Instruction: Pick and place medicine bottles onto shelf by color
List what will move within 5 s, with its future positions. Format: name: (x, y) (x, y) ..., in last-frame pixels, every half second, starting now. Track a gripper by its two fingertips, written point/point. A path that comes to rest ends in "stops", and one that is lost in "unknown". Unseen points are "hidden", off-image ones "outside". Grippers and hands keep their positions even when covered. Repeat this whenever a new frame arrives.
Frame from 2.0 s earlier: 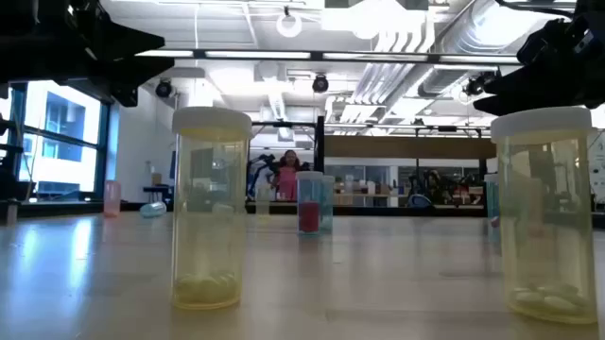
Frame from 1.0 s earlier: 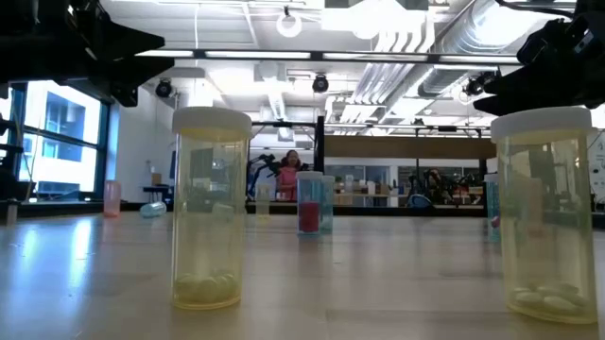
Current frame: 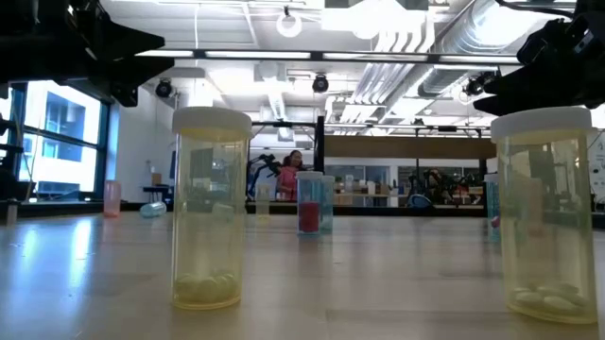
robot's left gripper: (175, 61)/(166, 44) (175, 61)/(166, 44) (175, 61)/(166, 44) (175, 62)/(167, 45) (175, 58)/(167, 39) (172, 40)/(168, 20) (196, 36)/(200, 26) (234, 82)/(237, 78) (242, 132)/(246, 131) (246, 154)/(250, 154) (253, 164)/(257, 165)

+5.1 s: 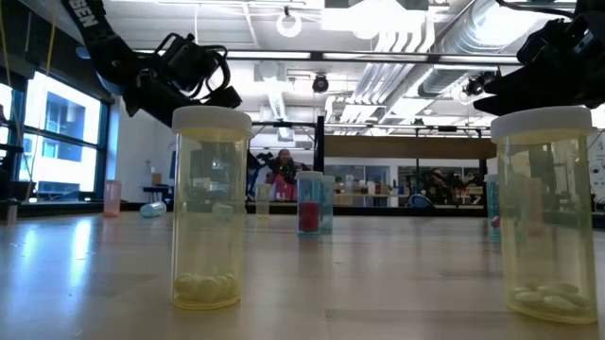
small yellow pill bottle: (263, 198) (263, 198) (263, 198) (263, 198) (263, 198) (263, 198) (263, 198) (263, 198) (262, 198) (262, 198) (266, 172)
robot's left gripper: (255, 166)/(259, 167) (262, 174)/(268, 176) (260, 176)/(267, 178) (259, 176)/(266, 178) (261, 176)/(267, 178) (259, 181)/(265, 183) (260, 193)/(267, 197) (262, 192)/(268, 195) (264, 191)/(268, 194) (264, 192)/(267, 194) (268, 159)/(272, 160)

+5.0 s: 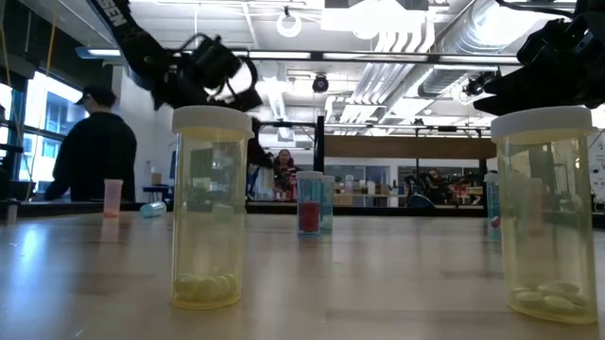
small yellow pill bottle: (266, 172) (270, 89) (293, 55) (318, 85) (331, 109) (331, 116) (332, 124) stops
robot's left gripper: (268, 159)/(272, 160) (269, 75)/(274, 73) (293, 48)/(298, 46) (318, 79)/(323, 78) (333, 104)/(338, 103) (330, 115)/(336, 114) (332, 125)/(338, 124) (333, 126)/(338, 124) (335, 122)/(343, 120) (337, 103)/(346, 100) (330, 74)/(337, 70)

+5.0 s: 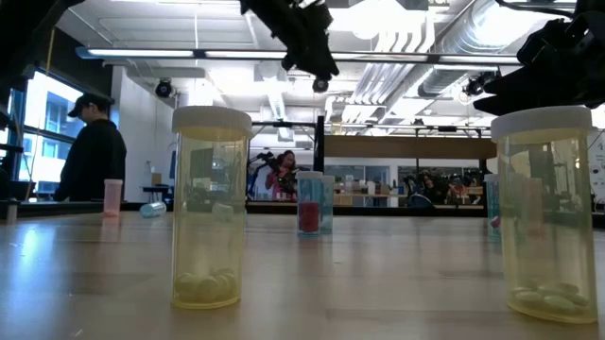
robot's left gripper: (330, 74)/(337, 70) (340, 58)/(342, 48) (310, 47)/(308, 34) (286, 60)/(280, 45) (280, 41)/(269, 21) (279, 43)/(269, 24) (249, 77)/(238, 59) (248, 80)/(237, 63) (249, 82)/(239, 66) (249, 82)/(239, 66) (251, 85)/(242, 70)
robot's right gripper: (483, 92)/(474, 107) (483, 93)/(474, 107) (483, 93)/(474, 107) (483, 93)/(474, 107) (484, 94)/(474, 106) (479, 89)/(471, 101) (477, 51)/(468, 67) (476, 37)/(466, 55) (469, 11)/(459, 30) (476, 56)/(470, 74) (505, 111)/(505, 126)

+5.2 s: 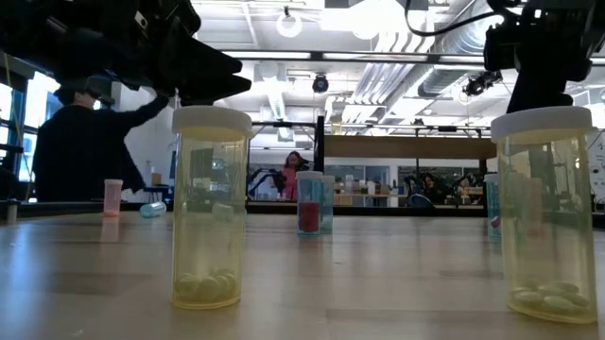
pink pill bottle: (532, 207) (532, 207) (532, 207) (532, 207) (532, 207) (532, 207) (532, 207) (523, 197) (481, 146) (437, 91) (435, 83)
robot's right gripper: (510, 119)/(511, 133) (517, 125)/(520, 138) (521, 134)/(526, 147) (520, 156)/(528, 168) (520, 176)/(529, 184) (519, 190)/(528, 196) (520, 191)/(526, 195) (514, 186)/(520, 191) (460, 123)/(465, 131) (426, 65)/(432, 70) (432, 69)/(439, 71)

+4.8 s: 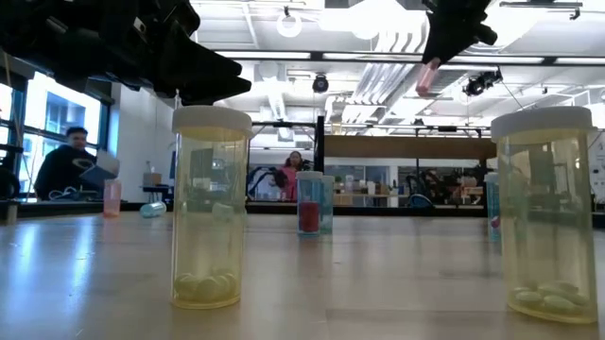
pink pill bottle: (427, 76) (446, 92) (449, 104) (425, 98) (391, 109) (381, 124) stops
robot's left gripper: (250, 87)/(242, 73) (250, 87)/(242, 73) (250, 86)/(242, 73) (250, 87)/(242, 73) (249, 92)/(240, 79) (247, 97)/(239, 84) (247, 98)/(238, 85) (247, 98)/(238, 85) (247, 99)/(238, 86) (245, 103)/(237, 91) (243, 118)/(234, 106)
robot's right gripper: (425, 65)/(432, 69) (448, 82)/(457, 84) (445, 97)/(453, 99) (418, 89)/(426, 91) (384, 103)/(391, 106) (373, 122)/(381, 125) (374, 124)/(382, 127) (370, 124)/(382, 128) (372, 107)/(383, 112) (371, 66)/(378, 74) (378, 45)/(382, 52)

